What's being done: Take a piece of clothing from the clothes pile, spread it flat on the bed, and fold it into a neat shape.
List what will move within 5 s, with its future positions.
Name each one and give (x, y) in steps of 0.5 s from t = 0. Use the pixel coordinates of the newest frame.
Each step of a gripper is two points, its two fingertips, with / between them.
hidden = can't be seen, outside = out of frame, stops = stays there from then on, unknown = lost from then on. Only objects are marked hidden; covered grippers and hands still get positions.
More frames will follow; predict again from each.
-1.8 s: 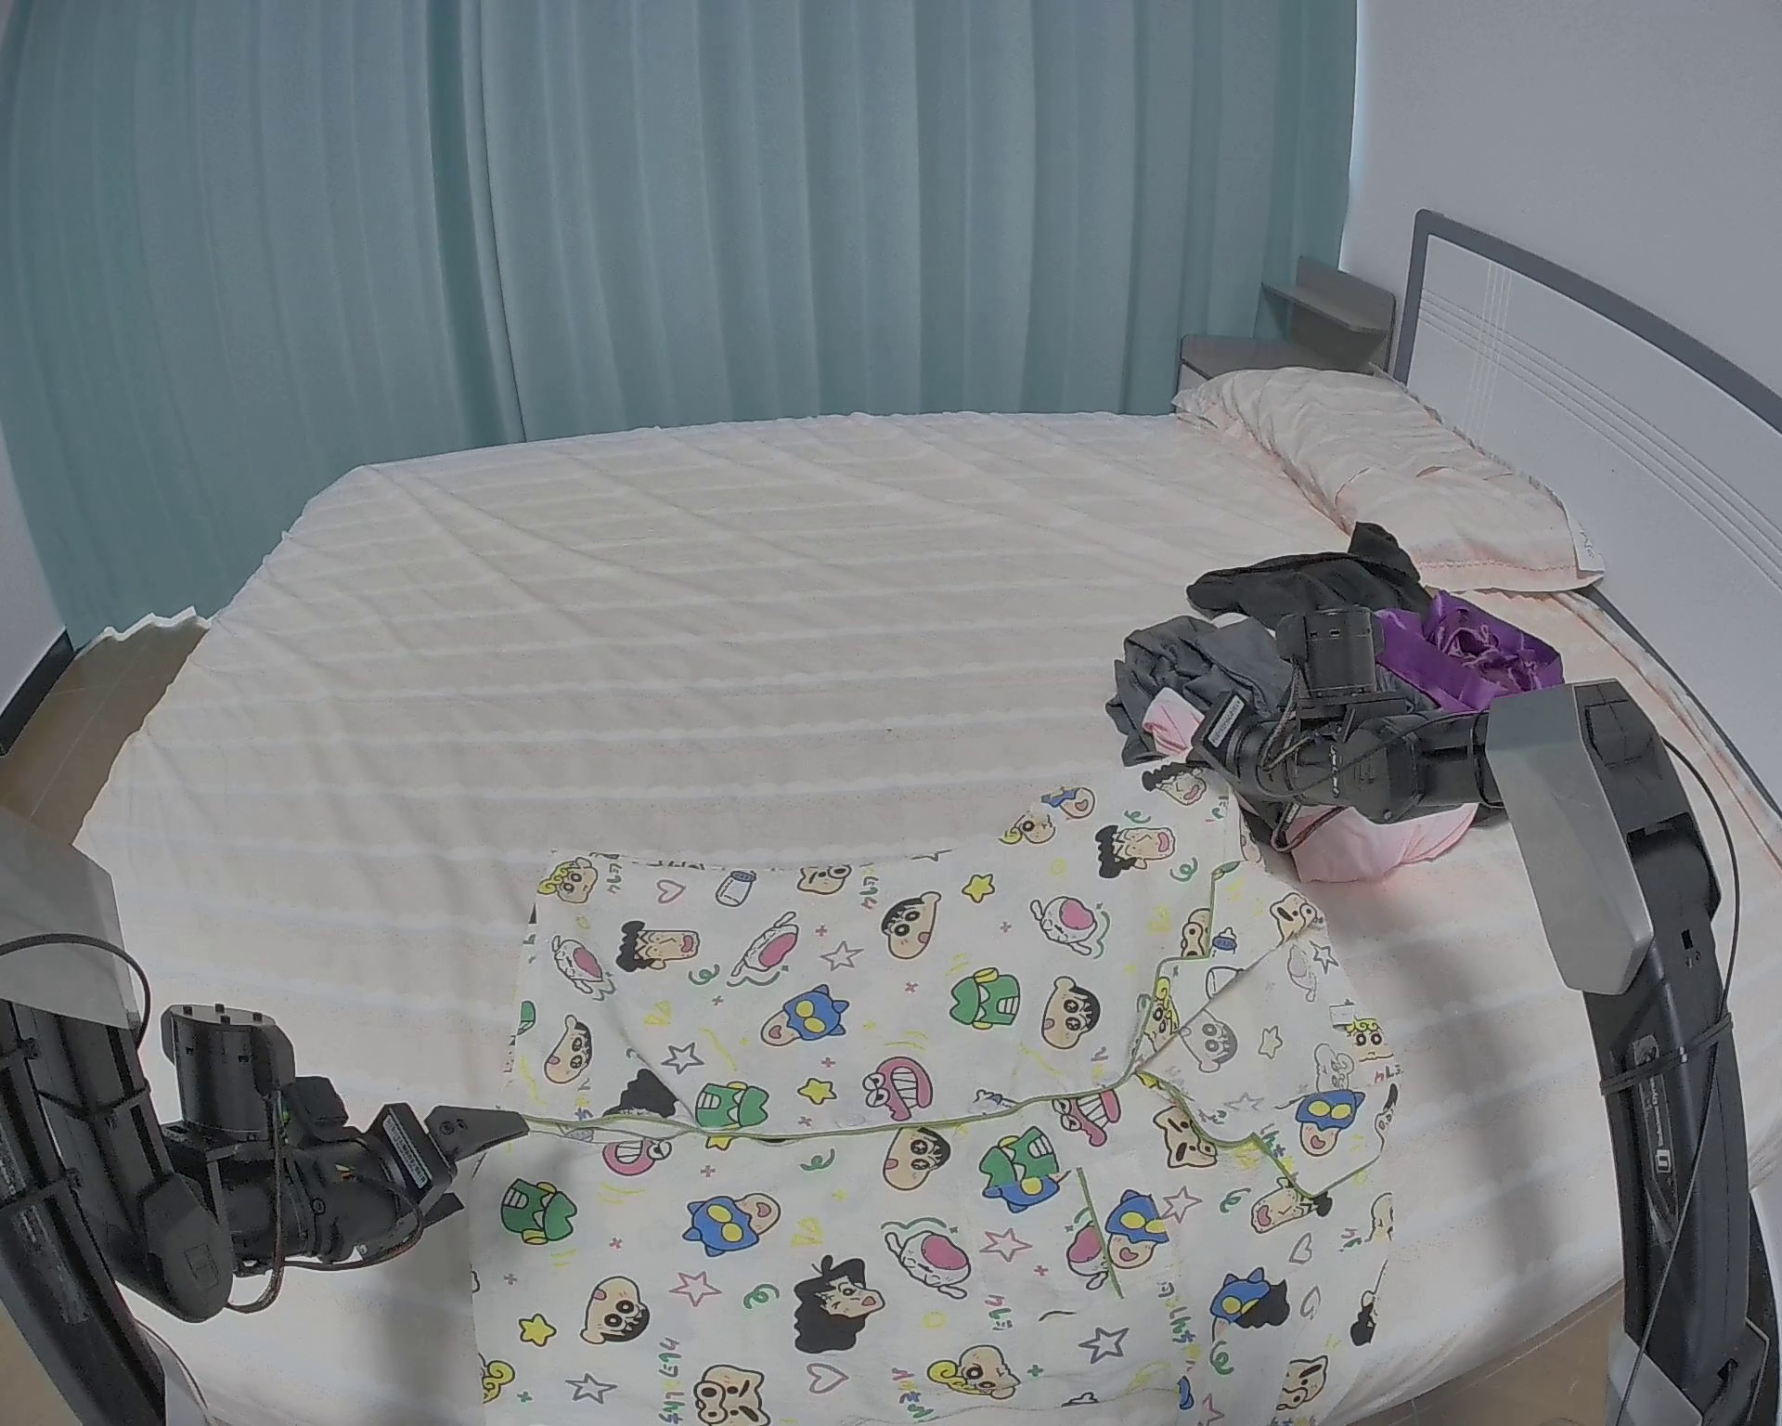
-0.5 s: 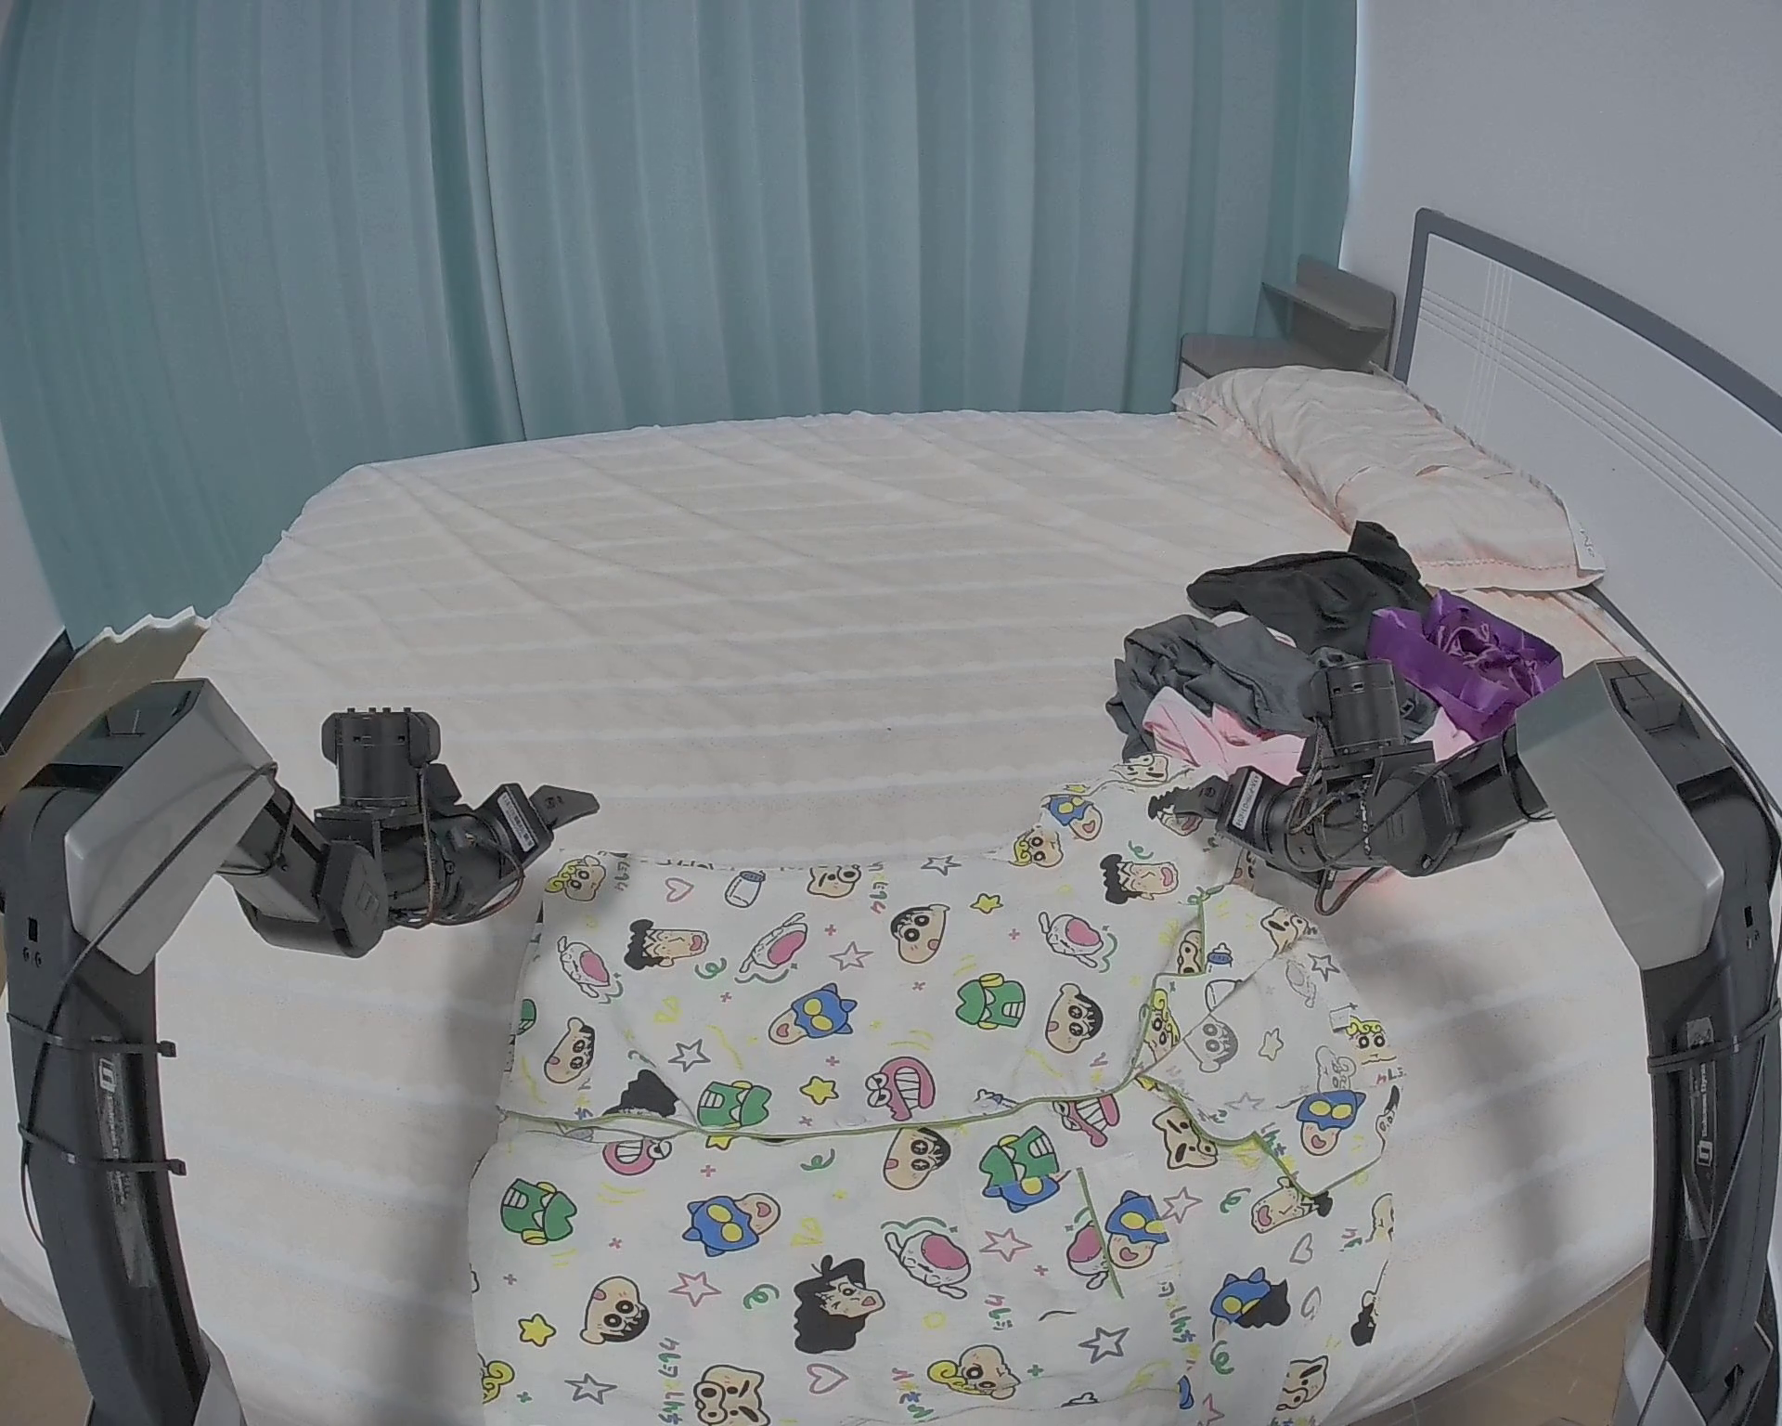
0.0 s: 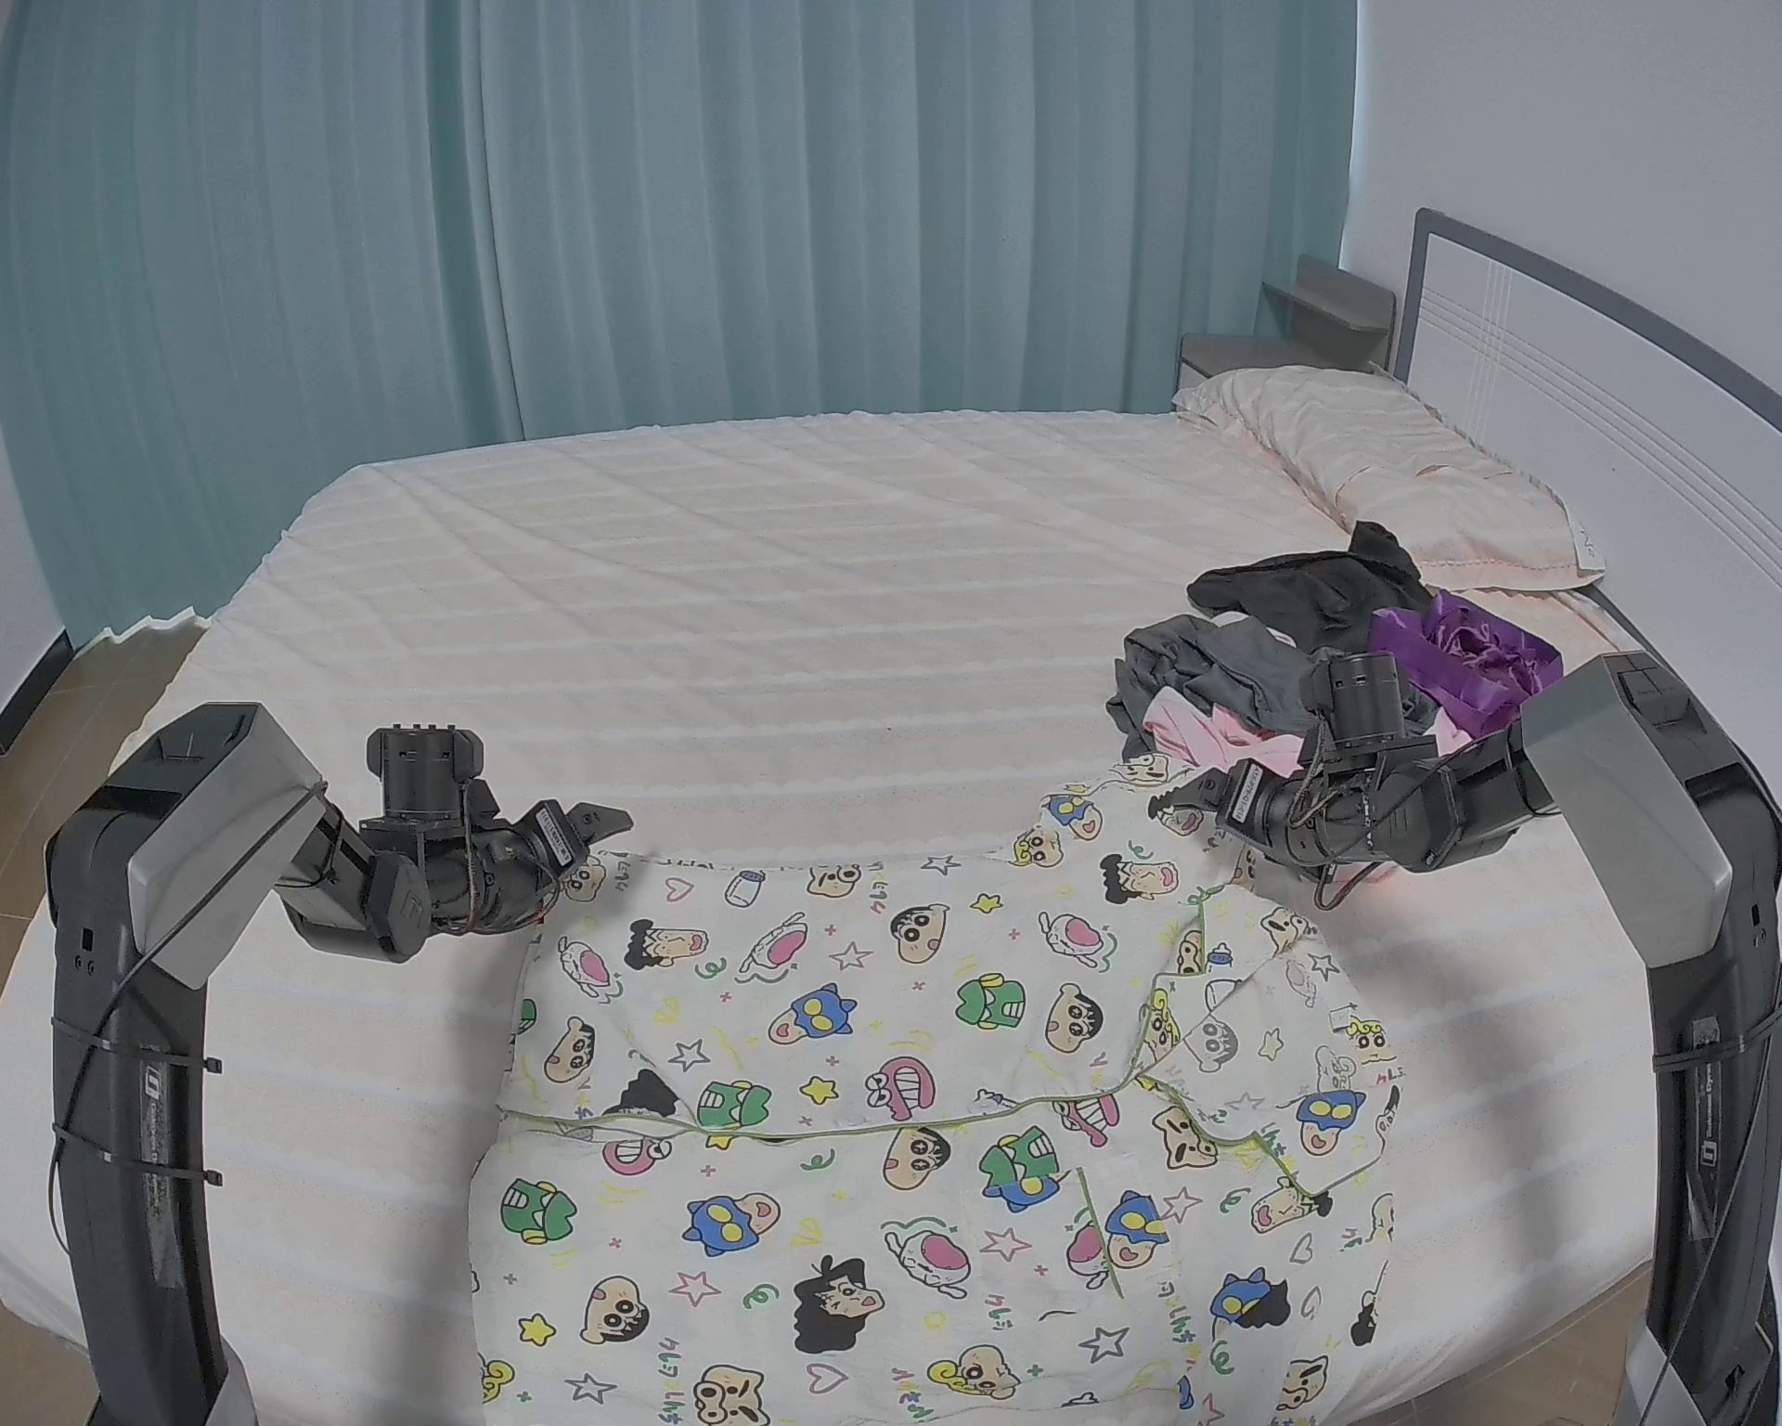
white cartoon-print pajama shirt: (944, 1139) (944, 1136) (940, 1131) (936, 1125) (933, 1122) (938, 1131) (938, 1120) (938, 1070) (938, 1030) (938, 991) (938, 975)
robot's left gripper: (552, 885)/(625, 825) (555, 854)/(559, 851) (540, 850)/(544, 847) (523, 843)/(527, 840) (517, 840)/(524, 834) (456, 865)/(525, 799) (420, 952)/(491, 876) (413, 1193)/(488, 1111) (441, 1243)/(509, 1149) (481, 1252)/(567, 1174) (504, 1261)/(587, 1180)
robot's right gripper: (1181, 802)/(1268, 853) (1158, 792)/(1245, 841) (1177, 818)/(1204, 833) (1199, 786)/(1204, 789) (1208, 789)/(1213, 792) (1211, 769)/(1292, 820) (1287, 847)/(1375, 903) (1337, 988)/(1417, 1063) (1319, 1041)/(1397, 1114) (1311, 1051)/(1391, 1122) (1303, 1063)/(1384, 1132)

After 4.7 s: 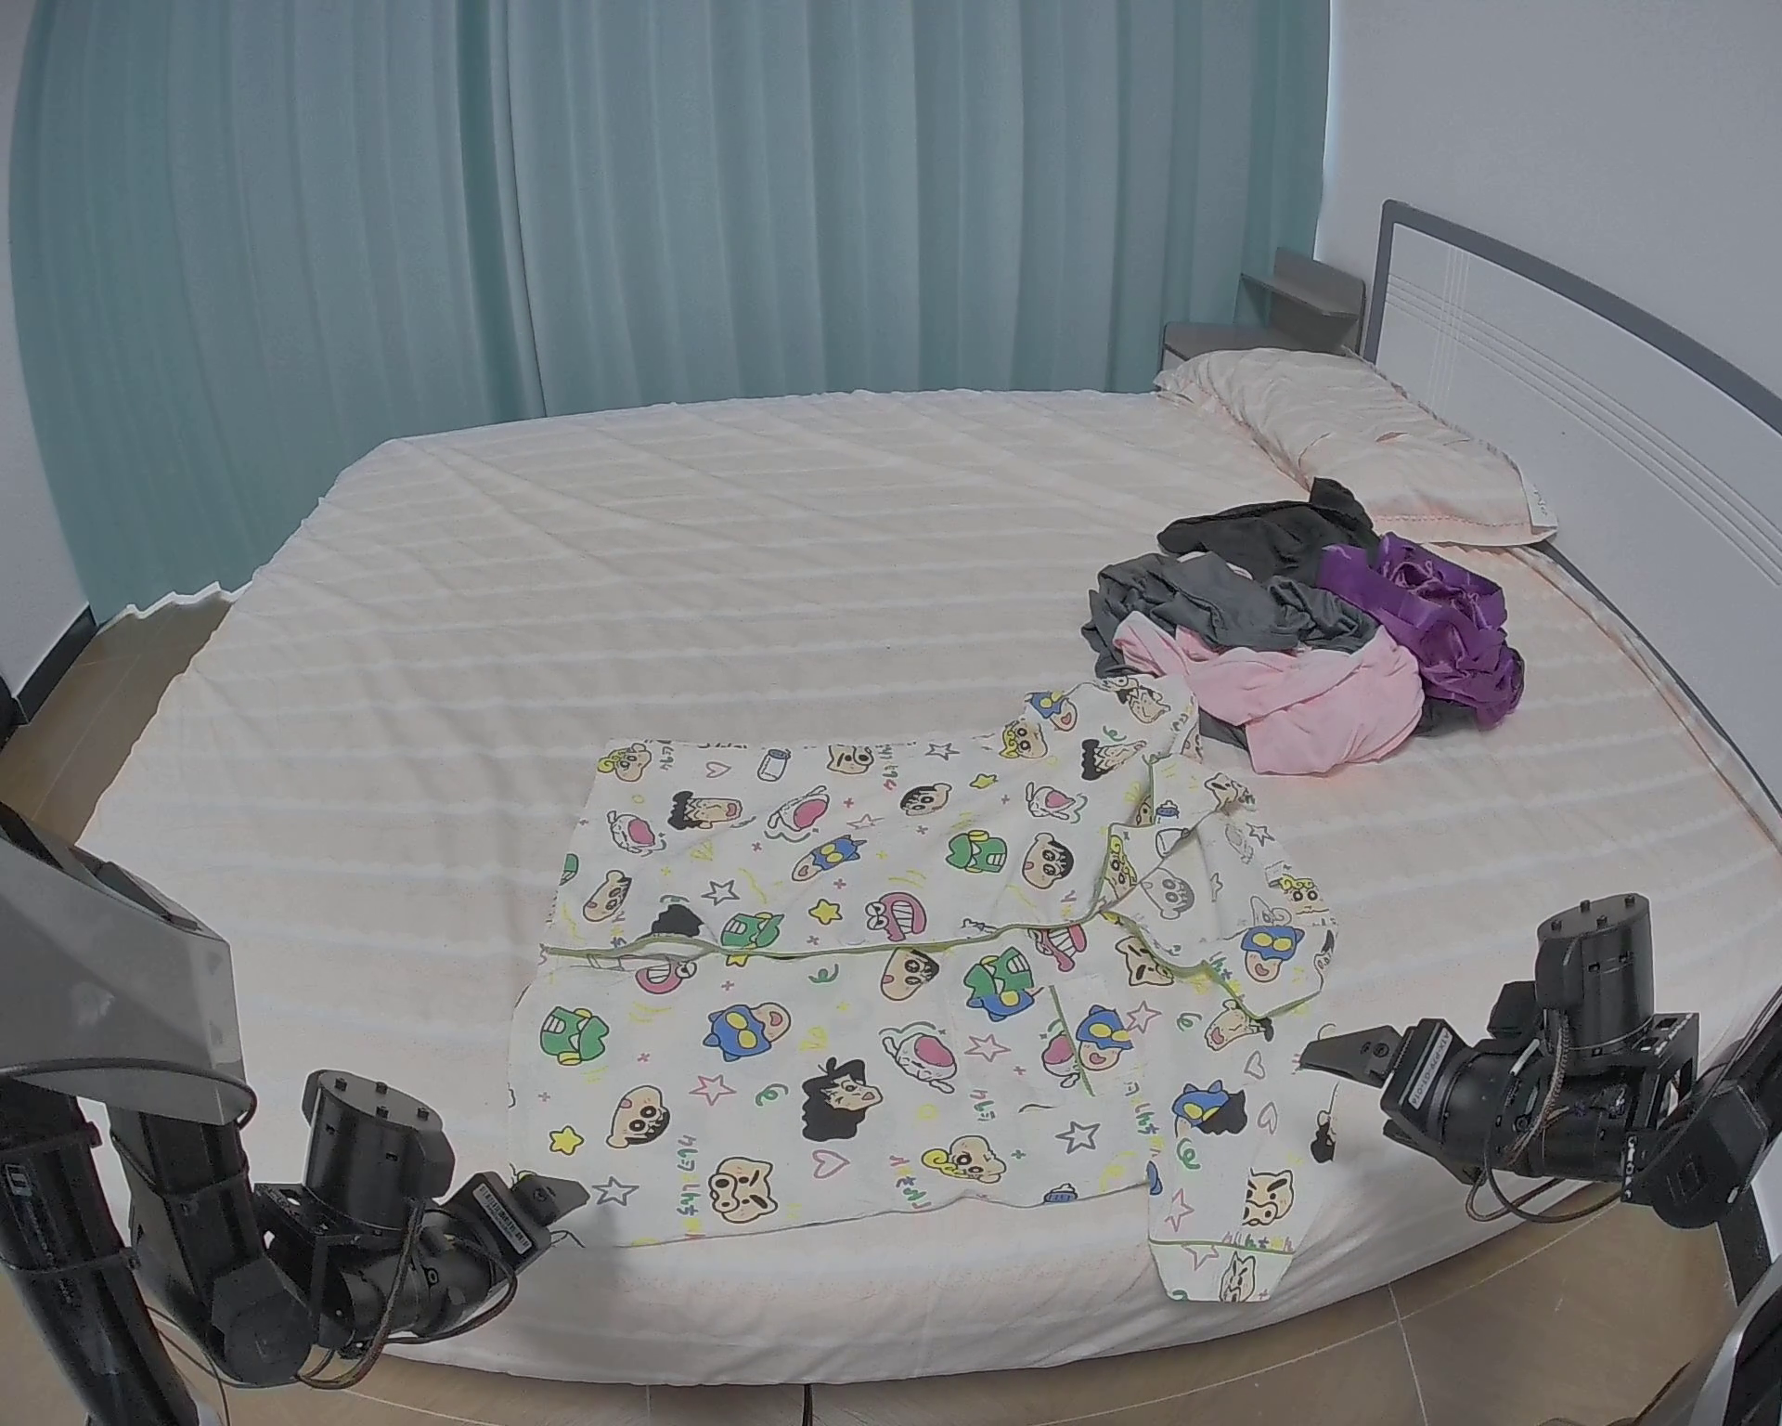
robot's left gripper: (493, 1272)/(580, 1195) (507, 1254)/(589, 1173) (539, 1237)/(565, 1210) (542, 1205)/(547, 1200) (527, 1157)/(531, 1151) (522, 1153)/(526, 1148) (504, 1147)/(508, 1142) (510, 1160)/(514, 1155) stops
robot's right gripper: (1309, 1054)/(1389, 1125) (1301, 1062)/(1382, 1131) (1297, 1078)/(1379, 1144) (1291, 1092)/(1376, 1155) (1262, 1070)/(1354, 1115) (1310, 1037)/(1314, 1040) (1327, 957)/(1332, 959) (1325, 954)/(1406, 997) (1291, 1107)/(1374, 1136) (1259, 1132)/(1343, 1155) (1289, 1157)/(1294, 1159)

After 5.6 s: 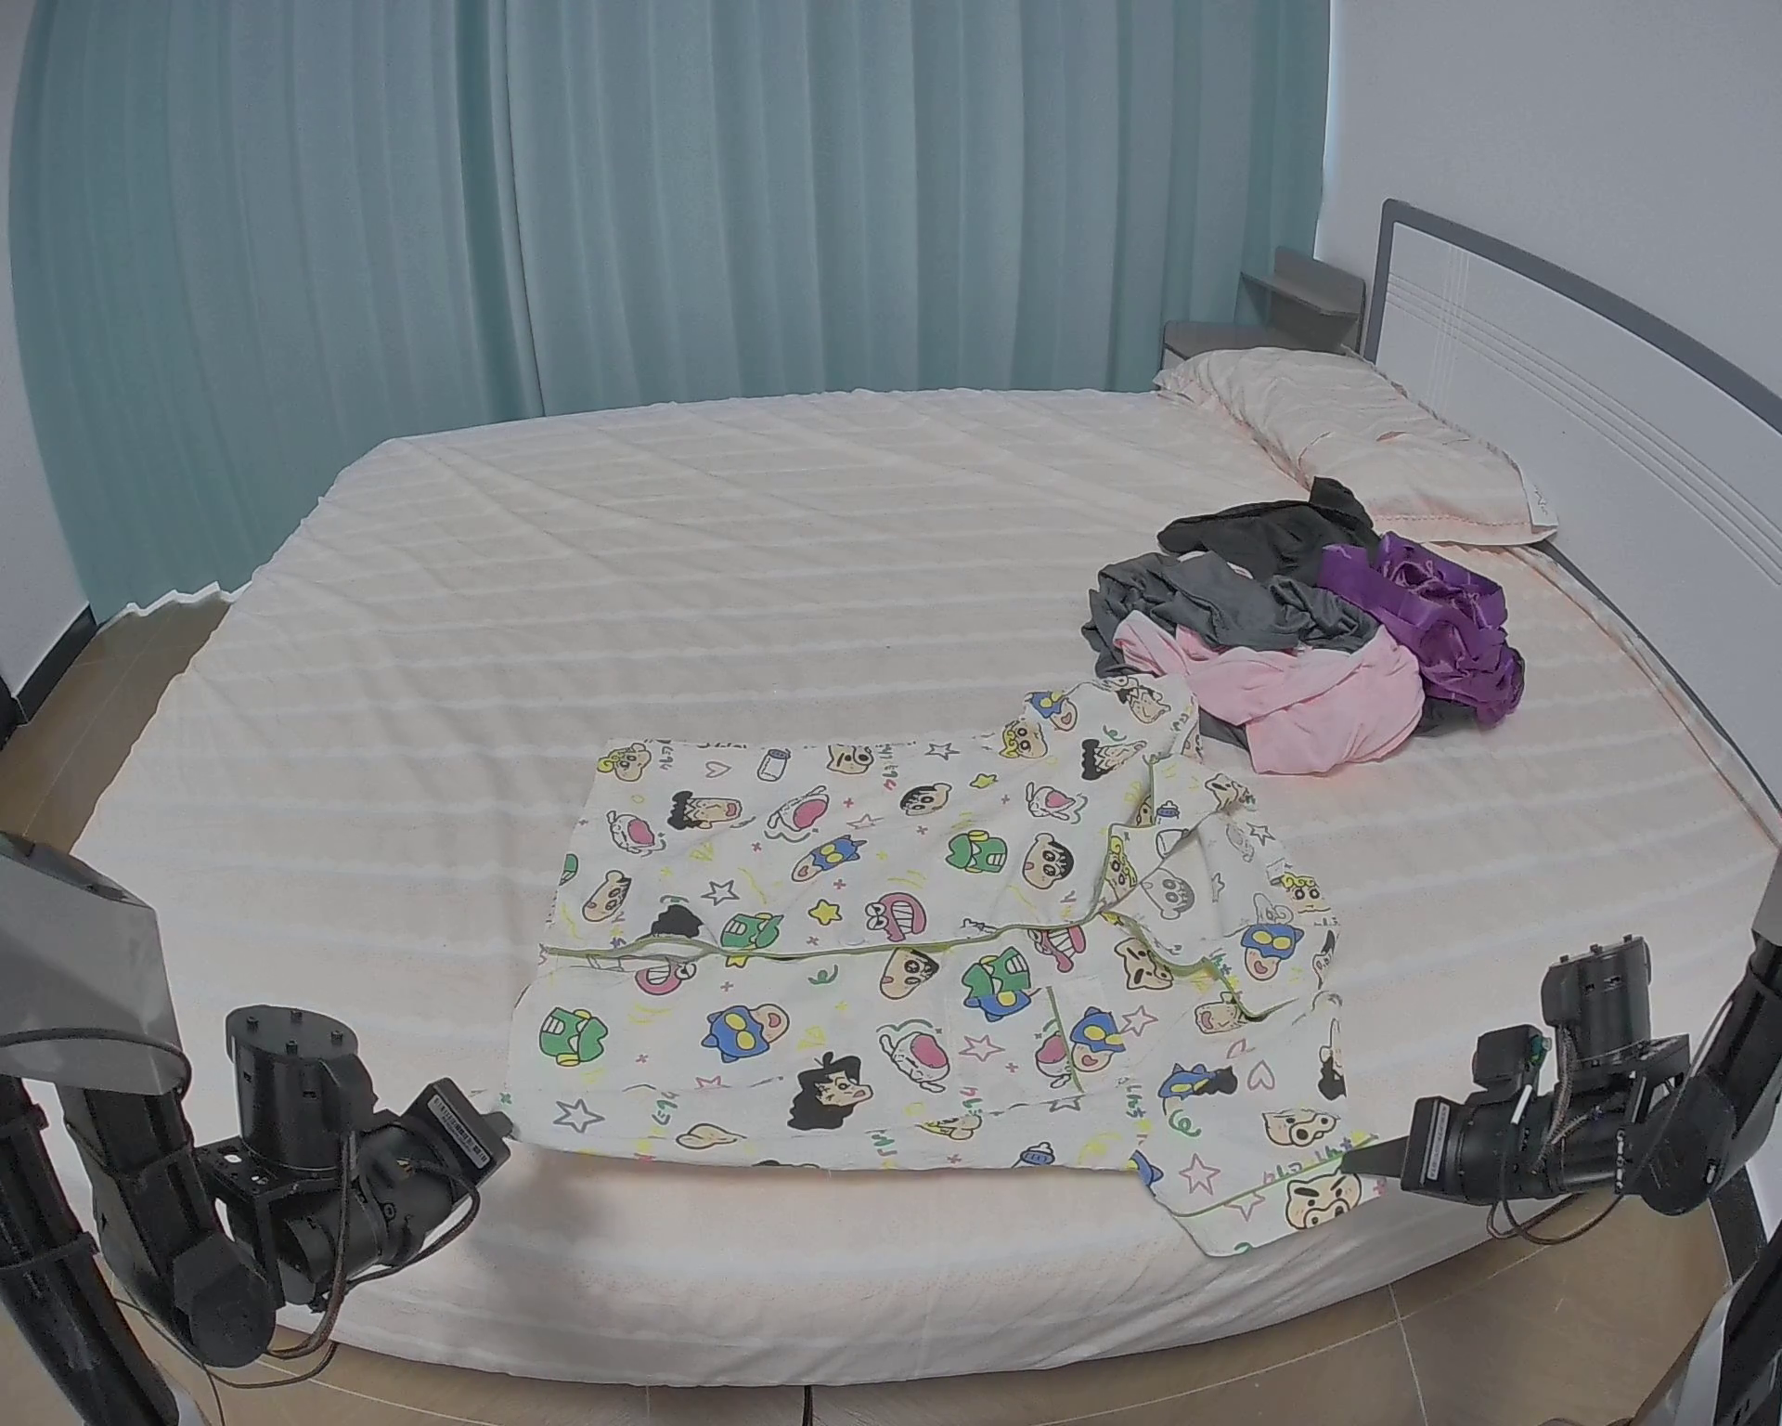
white cartoon-print pajama shirt: (947, 955) (949, 992) (952, 1029) (952, 1045) (954, 1029) (955, 998) (952, 982) (949, 970) (947, 960) stops
robot's left gripper: (498, 1126)/(502, 1122) (476, 1224)/(482, 1221) (502, 1307)/(510, 1305) (505, 1344)/(513, 1344) (512, 1263)/(519, 1261) (503, 1150)/(509, 1146) (524, 1077)/(530, 1073) (533, 1022)/(538, 1017) (547, 1005)/(552, 1000) (552, 1000)/(557, 995) (540, 1013)/(576, 969)
robot's right gripper: (1348, 1160)/(1353, 1162) (1398, 1210)/(1403, 1210) (1424, 1257)/(1429, 1256) (1430, 1263)/(1435, 1262) (1445, 1217)/(1450, 1216) (1433, 1127)/(1438, 1127) (1397, 1038)/(1402, 1039) (1354, 985)/(1359, 987) (1334, 948)/(1339, 951) (1316, 927)/(1320, 931) (1285, 908)/(1322, 935)

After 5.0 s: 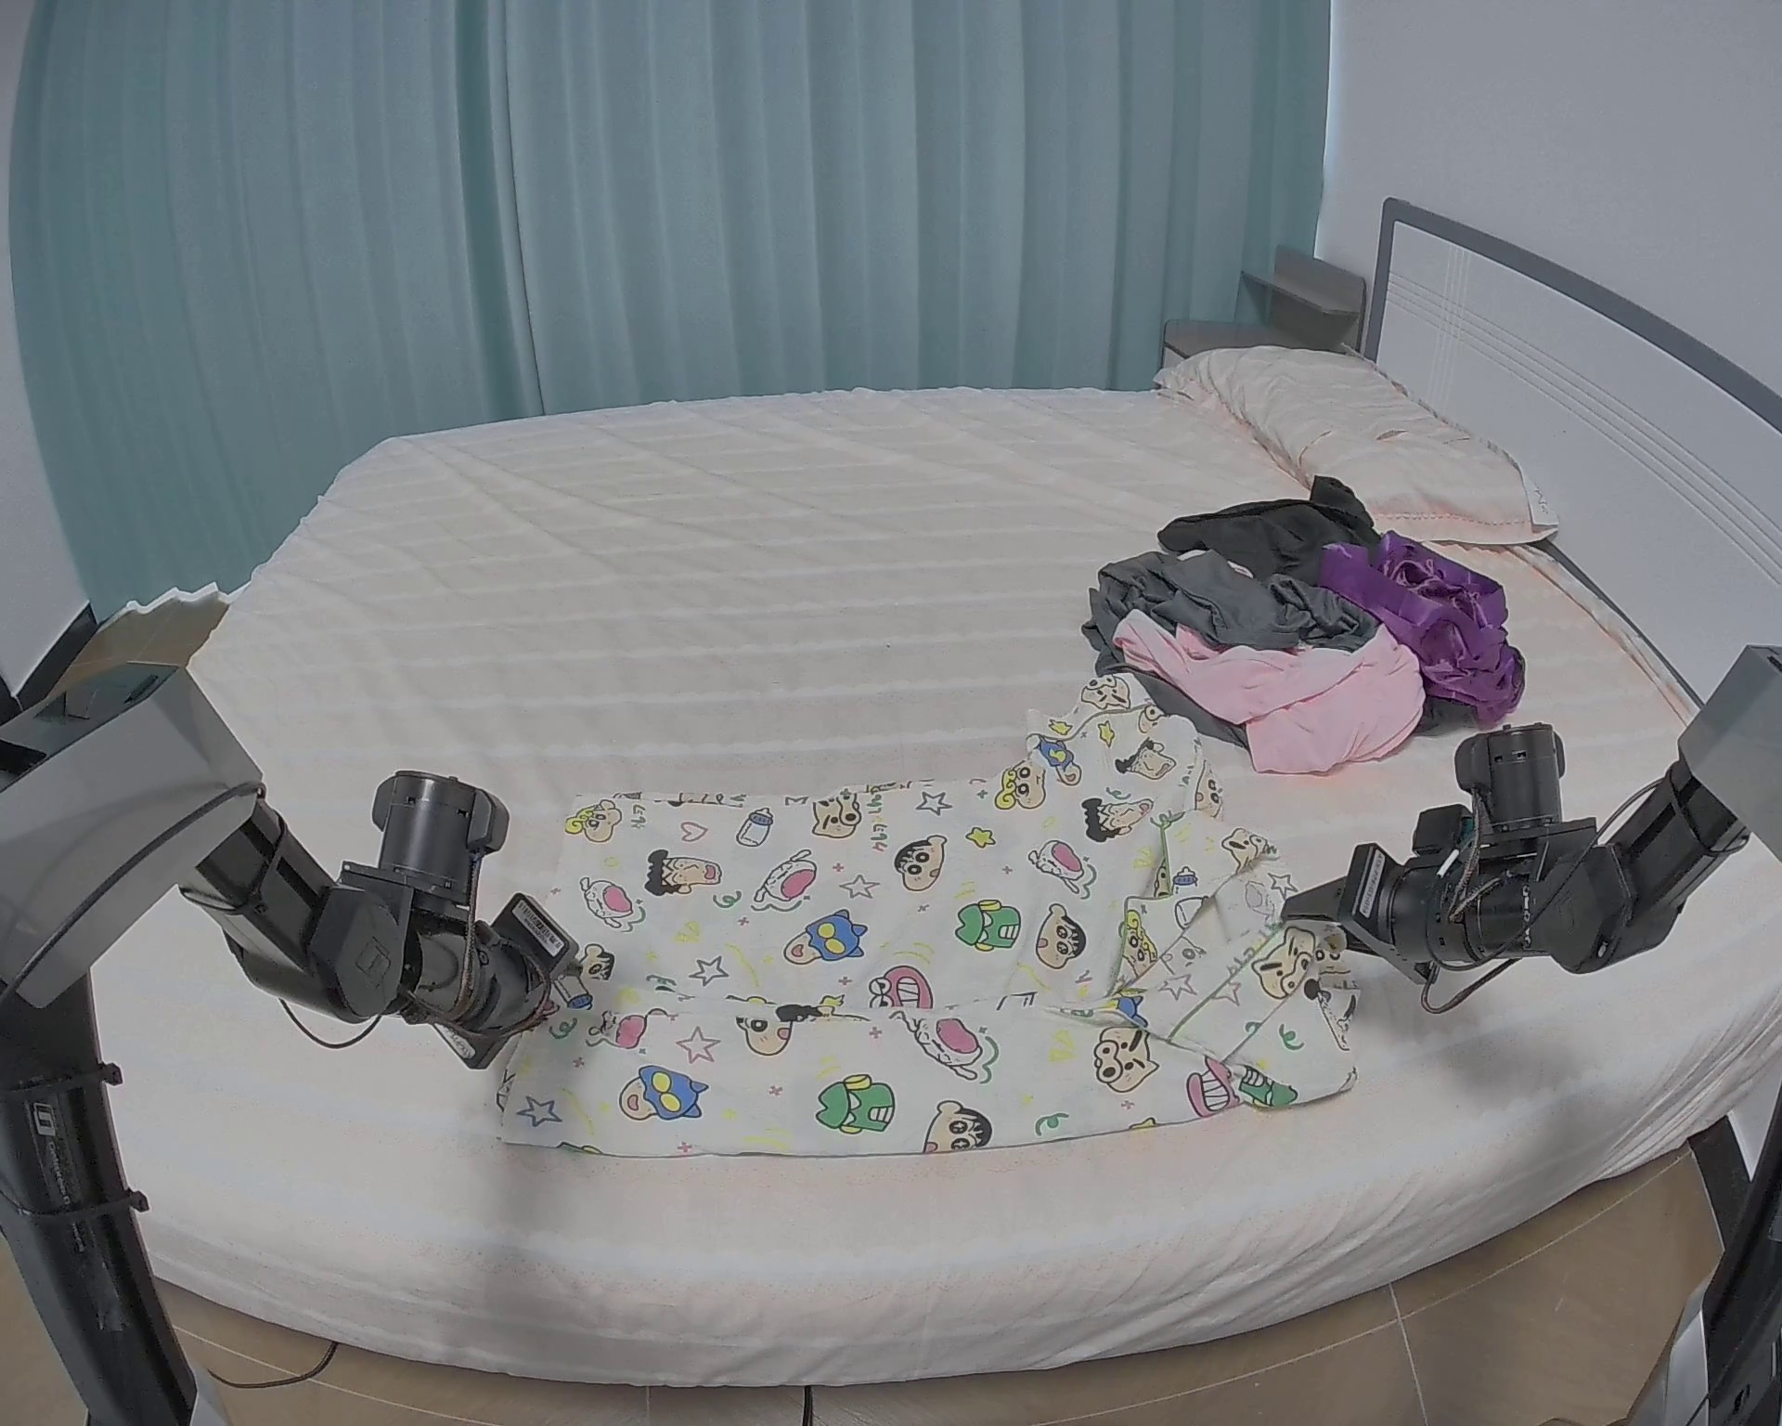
robot's left gripper: (540, 1013)/(576, 969) (482, 1042)/(552, 939) (471, 1065)/(529, 945) (474, 1063)/(531, 943) (474, 1066)/(531, 946) (475, 1069)/(532, 950) (478, 1077)/(535, 959) (480, 1080)/(538, 962) (481, 1084)/(539, 967) (485, 1092)/(545, 976) (490, 1100)/(551, 984)
robot's right gripper: (1285, 908)/(1322, 935) (1300, 843)/(1363, 941) (1253, 881)/(1333, 977) (1237, 893)/(1309, 974) (1282, 950)/(1286, 954) (1296, 874)/(1302, 879) (1296, 931)/(1302, 936) (1296, 950)/(1303, 954) (1253, 961)/(1362, 1026) (1241, 958)/(1361, 1035) (1079, 1013)/(1202, 1077)

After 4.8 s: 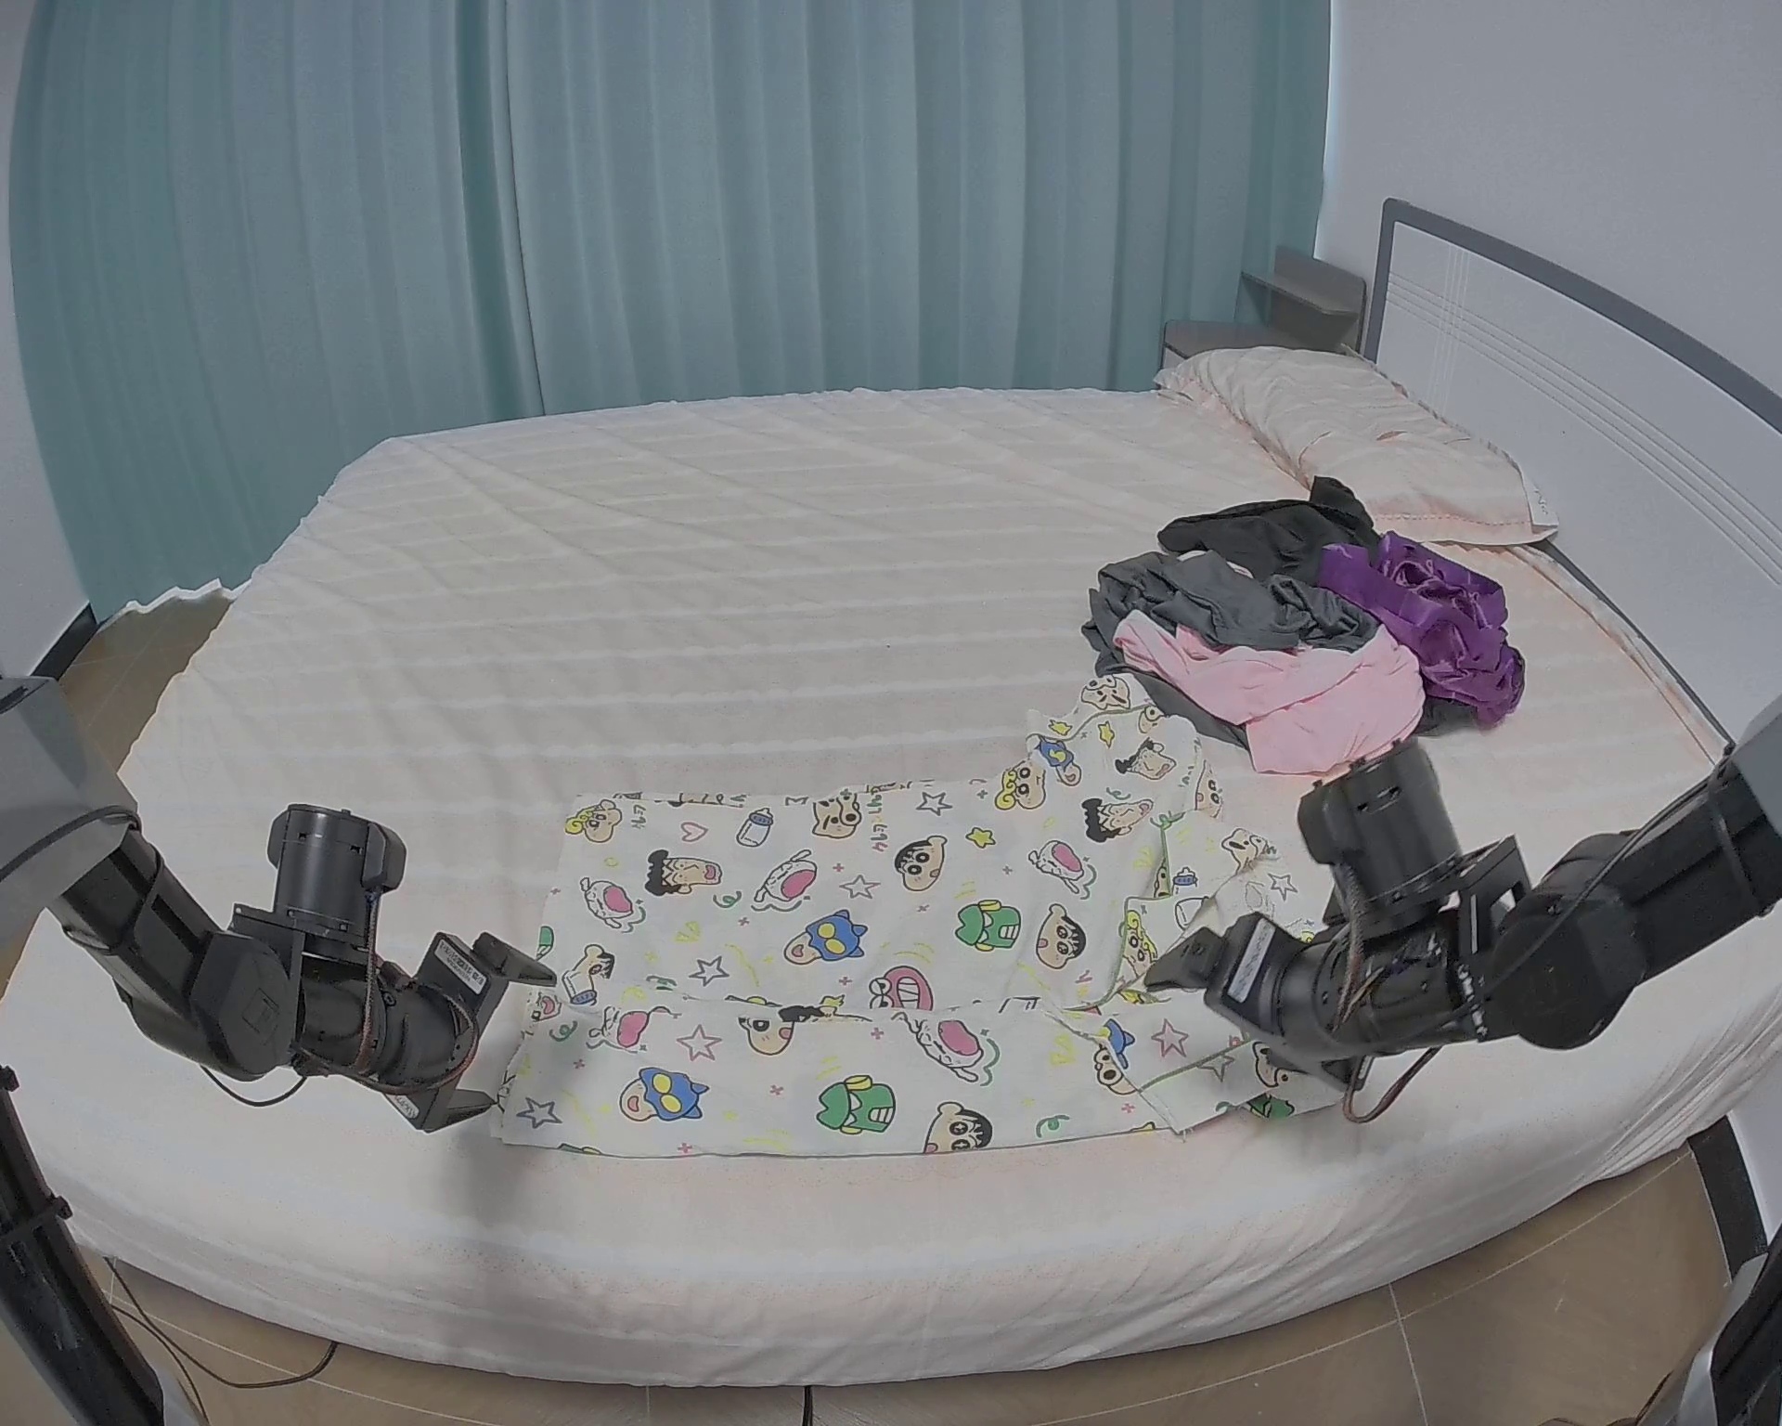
robot's right gripper: (1153, 981)/(1269, 1055) (1003, 1015)/(1129, 1074) (974, 996)/(1095, 1051) (967, 941)/(1083, 1002) (970, 919)/(1086, 985) (1106, 996)/(1227, 1062) (1260, 1001)/(1345, 1088) (1275, 978)/(1348, 1072) (1308, 1012)/(1322, 1032) (1325, 1023)/(1330, 1028) (1336, 1015)/(1340, 1020)

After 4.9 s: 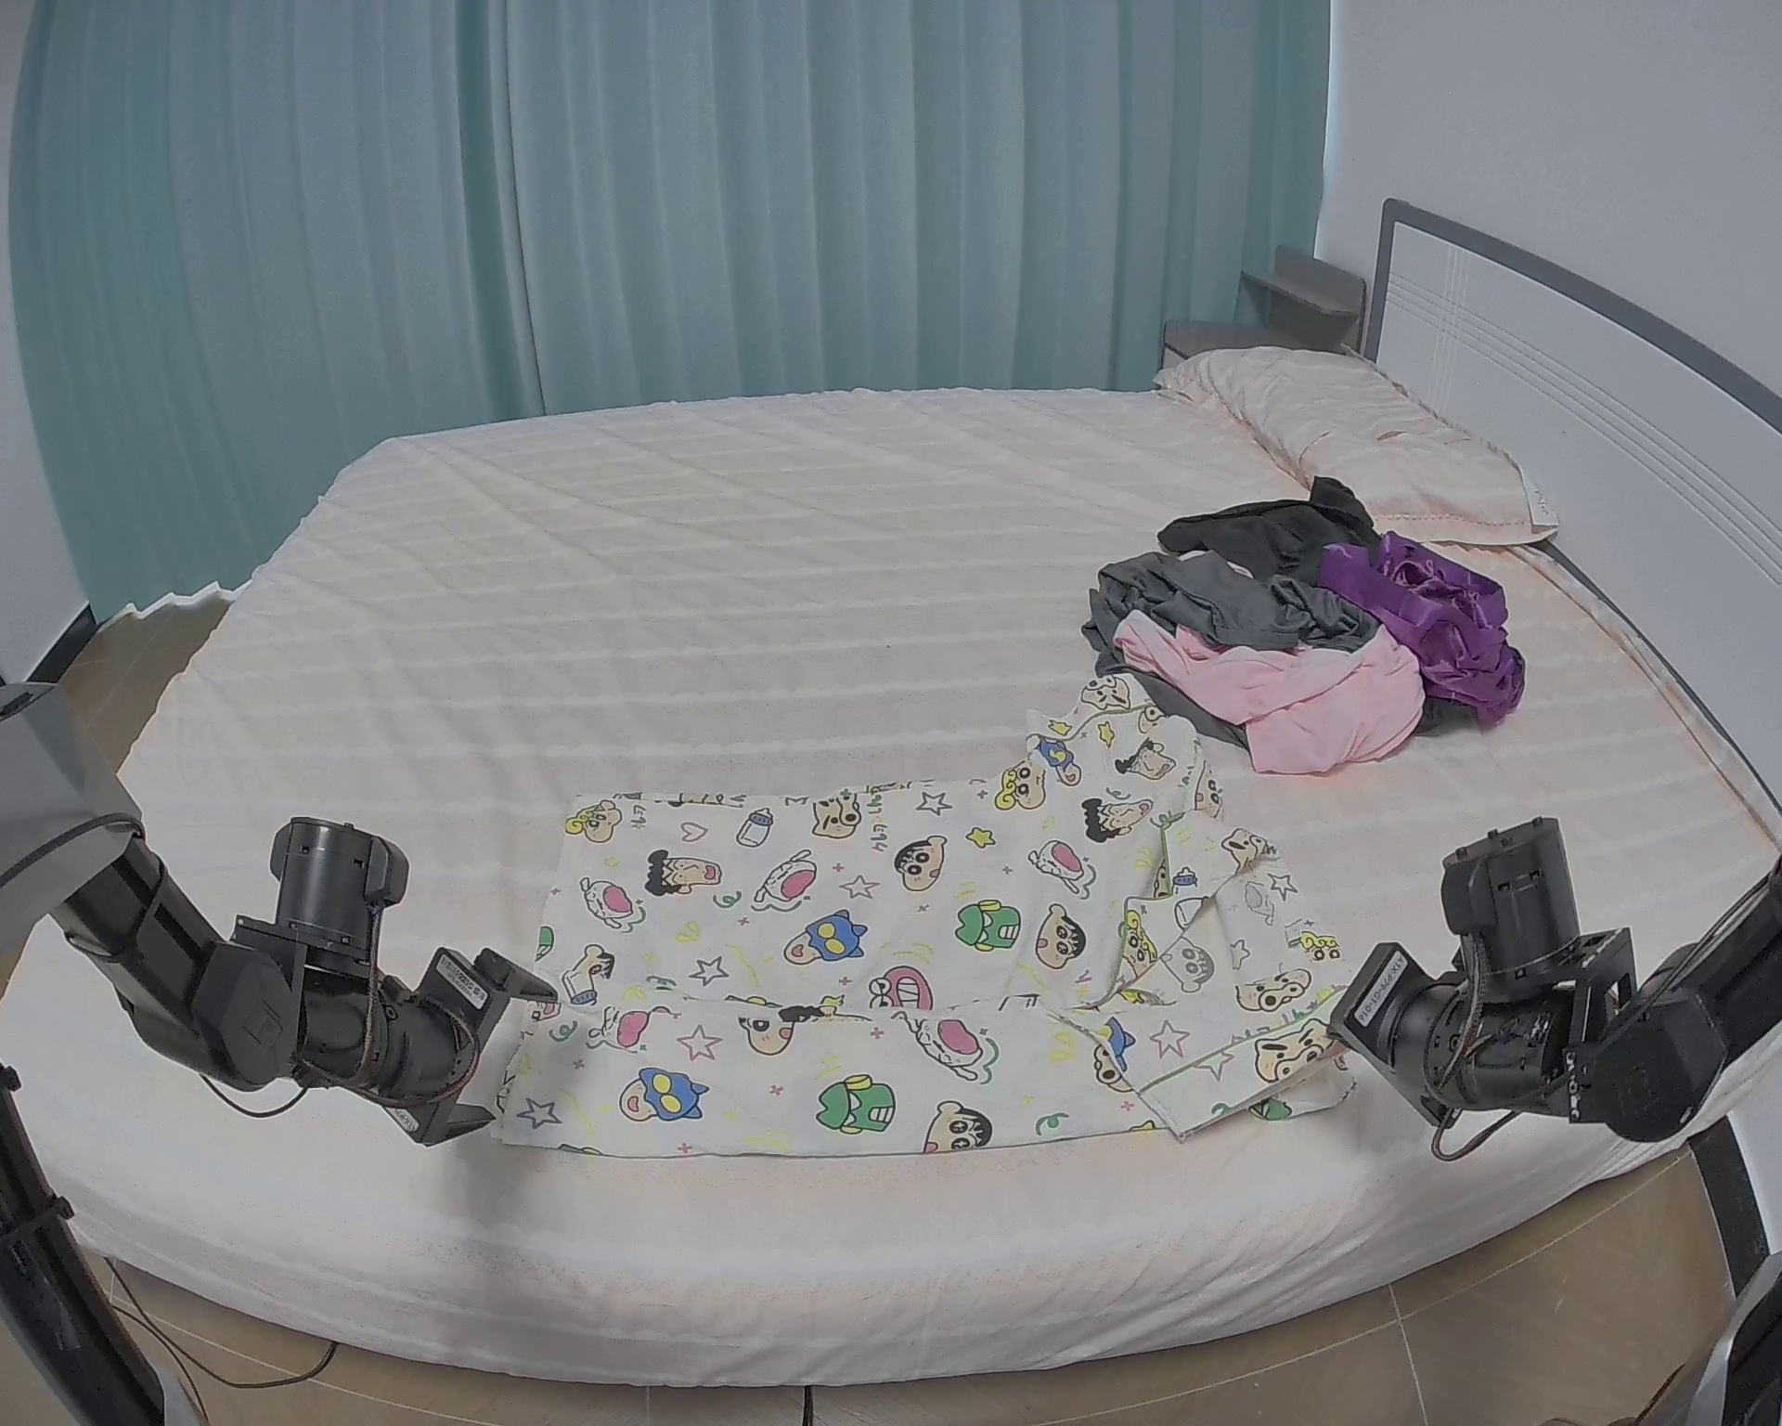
white cartoon-print pajama shirt: (947, 955) (947, 955) (947, 955) (947, 955) (947, 957) (947, 961) (947, 1028) (947, 1059) stops
robot's left gripper: (490, 1113)/(552, 998) (490, 1113)/(552, 998) (492, 1113)/(554, 999) (494, 1104)/(558, 992) (488, 1110)/(558, 1005) (483, 1103)/(554, 998) (477, 1107)/(553, 1009) (435, 1139)/(537, 1140) (457, 1196)/(549, 1201) (501, 1226)/(508, 1227) (496, 1263)/(502, 1264)
robot's right gripper: (1335, 1025)/(1341, 1030) (1312, 1032)/(1358, 1073) (1230, 987)/(1331, 1069) (1031, 965)/(1139, 1041) (988, 964)/(1091, 1037) (1022, 893)/(1124, 978) (1159, 922)/(1256, 1003) (1168, 962)/(1268, 1028) (1161, 987)/(1263, 1048) stops

